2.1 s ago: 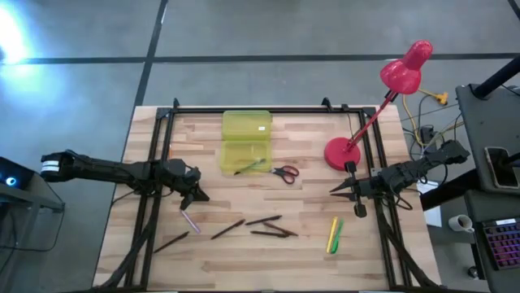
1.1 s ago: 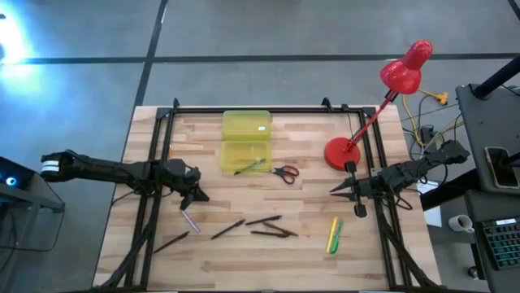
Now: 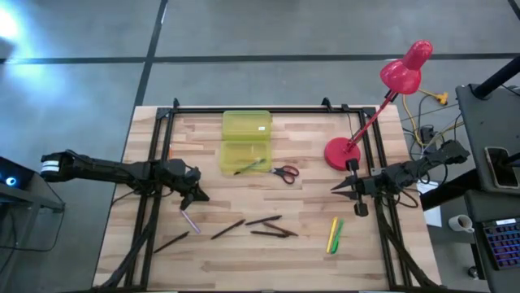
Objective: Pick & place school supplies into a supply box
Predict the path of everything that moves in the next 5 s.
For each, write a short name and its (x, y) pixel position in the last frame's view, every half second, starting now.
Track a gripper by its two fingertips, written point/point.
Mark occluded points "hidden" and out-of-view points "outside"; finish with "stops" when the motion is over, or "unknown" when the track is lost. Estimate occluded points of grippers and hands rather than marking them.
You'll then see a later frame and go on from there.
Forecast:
robot's left gripper: (209, 200)/(209, 200) (209, 200)/(209, 200) (209, 200)/(209, 200) (209, 200)/(209, 200) (214, 160)/(214, 160) (217, 137)/(217, 137) (215, 119)/(215, 119) (219, 124)/(219, 124) (217, 124)/(218, 124) (219, 127)/(219, 127) (219, 128)/(220, 128)
robot's right gripper: (331, 193)/(331, 191) (329, 195)/(329, 193) (326, 193)/(326, 191) (328, 170)/(328, 169) (343, 154)/(343, 153) (323, 143)/(323, 143) (317, 156)/(318, 156) (298, 154)/(300, 152) (276, 139)/(282, 137) (277, 127)/(278, 127) (274, 132)/(275, 131)

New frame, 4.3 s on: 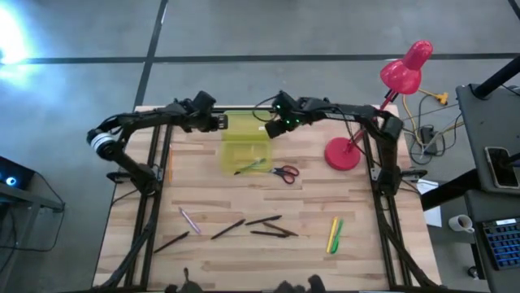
yellow plastic supply box: (246, 142) (246, 142) (245, 142) (245, 142) (245, 142) (246, 142) (247, 142) (238, 138) (257, 145) (264, 150) (265, 153)
red-handled scissors: (279, 173) (279, 173) (279, 173) (279, 173) (279, 173) (279, 173) (279, 173) (279, 173) (314, 167) stops
black pen: (249, 166) (249, 166) (249, 166) (249, 166) (249, 166) (249, 166) (249, 166) (249, 166) (298, 144) (321, 128) (329, 120)
robot's left gripper: (217, 128)/(217, 128) (218, 128)/(219, 128) (220, 127)/(221, 127) (220, 128)/(221, 129) (221, 128)/(222, 128) (224, 133)/(225, 133) (222, 135)/(223, 136) (226, 135)/(227, 135) (223, 134)/(224, 134) (206, 130)/(207, 130) (210, 139)/(211, 139)
robot's right gripper: (278, 129)/(280, 129) (274, 129)/(275, 129) (271, 133)/(273, 133) (265, 125)/(268, 124) (274, 127)/(277, 126) (272, 128)/(274, 128) (263, 120)/(265, 120) (246, 115)/(248, 114) (234, 124)/(236, 123) (230, 140)/(231, 139) (283, 119)/(284, 116)

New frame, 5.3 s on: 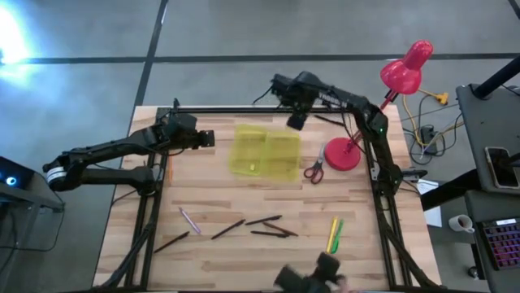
black pen: (329, 120) (329, 120) (329, 121) (329, 121) (328, 122) (305, 126) (266, 132) (243, 139) (245, 146) (247, 154) (247, 154)
robot's right gripper: (304, 116)/(308, 110) (327, 123)/(332, 116) (329, 127)/(334, 120) (332, 130)/(336, 126) (332, 130)/(332, 129) (311, 126)/(311, 126) (263, 136)/(264, 136) (240, 154)/(242, 155) (245, 158)/(250, 157) (302, 150)/(300, 142) (317, 169)/(311, 162)

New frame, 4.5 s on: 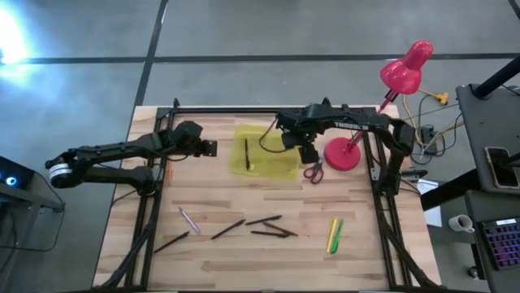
robot's right gripper: (302, 150)/(300, 142) (317, 169)/(311, 162) (317, 182)/(312, 176) (306, 180)/(301, 173) (308, 177)/(304, 171) (308, 177)/(303, 170) (309, 177)/(305, 170) (308, 176)/(307, 172) (308, 175)/(307, 174) (298, 162)/(298, 162) (313, 175)/(315, 171)

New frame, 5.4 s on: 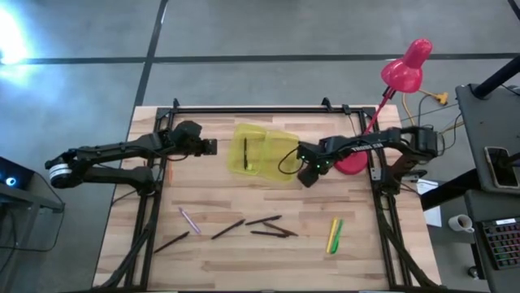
yellow plastic supply box: (263, 153) (259, 153) (255, 154) (251, 154) (250, 155) (258, 155) stops
red-handled scissors: hidden hidden hidden (241, 146) (236, 159) (239, 160) stops
robot's left gripper: (214, 147)/(215, 147) (214, 147)/(215, 147) (212, 146)/(212, 146) (200, 151)/(201, 151) (207, 155)/(208, 155) (223, 159)/(224, 159) (185, 158)/(186, 158) (175, 163)/(176, 163) (168, 160)/(170, 160) (167, 171)/(168, 171) (169, 173)/(170, 173)
robot's right gripper: (311, 180)/(317, 175) (320, 163)/(321, 162) (292, 147)/(292, 147) (245, 152)/(246, 152) (251, 150)/(256, 145) (275, 126)/(280, 121) (281, 133)/(285, 129) (275, 136)/(279, 132) stops

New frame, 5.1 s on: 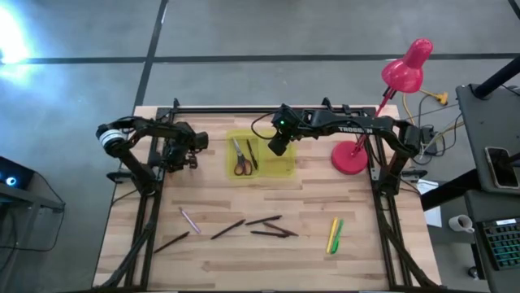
orange pencil: (171, 166) (191, 157) (204, 152) (204, 153) (201, 159) (199, 163) (199, 163) (200, 168) (205, 189) (205, 192) (209, 195)
robot's left gripper: (170, 173)/(171, 173) (198, 142)/(199, 142) (205, 135)/(205, 135) (200, 135)/(201, 135) (191, 154)/(192, 154) (194, 148)/(195, 148) (193, 154)/(194, 153) (200, 160)/(201, 160) (211, 190)/(212, 190) (190, 173)/(191, 173) (197, 176)/(198, 176)
robot's right gripper: (276, 137)/(279, 132) (269, 138)/(272, 134) (254, 143)/(255, 139) (239, 146)/(240, 143) (240, 149)/(242, 146) (236, 158)/(236, 156) (218, 165)/(218, 164) (222, 167)/(222, 167) (229, 171)/(229, 171) stops

